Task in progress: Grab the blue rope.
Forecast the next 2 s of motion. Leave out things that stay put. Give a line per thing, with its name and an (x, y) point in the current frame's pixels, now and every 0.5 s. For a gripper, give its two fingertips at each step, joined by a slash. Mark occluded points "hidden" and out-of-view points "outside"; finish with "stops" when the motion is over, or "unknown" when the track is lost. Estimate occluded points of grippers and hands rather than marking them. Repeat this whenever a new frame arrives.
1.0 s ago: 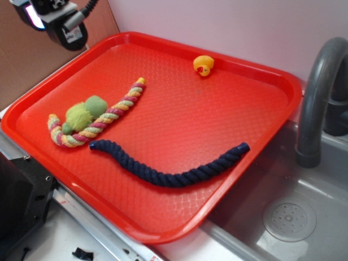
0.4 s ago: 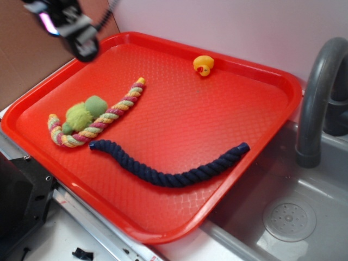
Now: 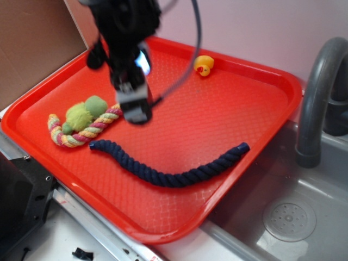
dark blue rope: (169, 179) (169, 179) (169, 179) (170, 182) (162, 168)
robot's right gripper: (144, 70)/(147, 105) (181, 126)/(166, 168) (198, 169)/(181, 212) (201, 186)/(189, 214) (185, 173)/(183, 191)

